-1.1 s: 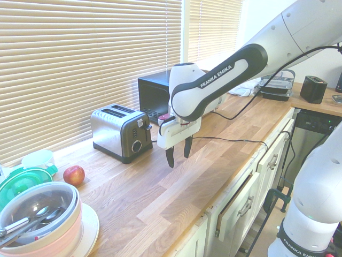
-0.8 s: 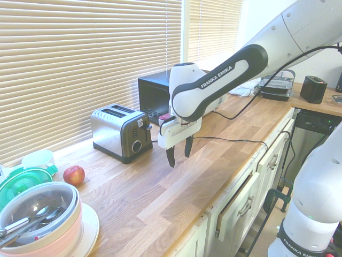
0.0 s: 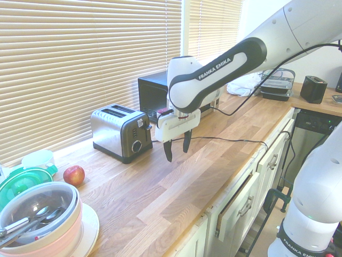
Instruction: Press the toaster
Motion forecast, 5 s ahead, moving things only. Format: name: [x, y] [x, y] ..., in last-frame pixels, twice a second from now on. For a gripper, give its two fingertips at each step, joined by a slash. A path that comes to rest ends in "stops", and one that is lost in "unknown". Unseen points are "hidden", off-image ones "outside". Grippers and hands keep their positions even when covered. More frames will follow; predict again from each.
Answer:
toaster lever: [149, 127] [149, 127] [149, 127] [149, 127] [149, 127] [149, 127] [149, 127] [149, 127] [149, 129] [149, 131] [150, 135]
robot gripper: [170, 161]/[185, 152] [159, 131]/[175, 124] [144, 124]/[159, 117] [142, 121]/[156, 115] [140, 120]/[154, 114] [140, 120]/[150, 116] [144, 124]/[148, 122] [146, 128]/[148, 127] [146, 130]/[148, 129] [146, 133]/[148, 131] [148, 136]/[150, 135]

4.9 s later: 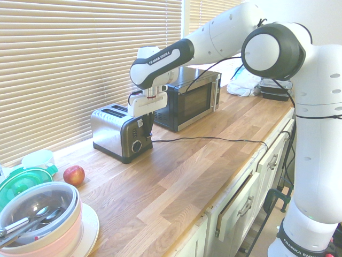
robot gripper: [148, 136]/[150, 135] [148, 136]/[150, 135] [148, 137]/[150, 135] [147, 138]/[150, 137] [147, 139]/[149, 138] [147, 139]/[149, 138] [160, 127]/[162, 125] [174, 117]/[176, 116] [198, 146]/[200, 145] [187, 147]/[189, 146] [176, 145]/[178, 144]

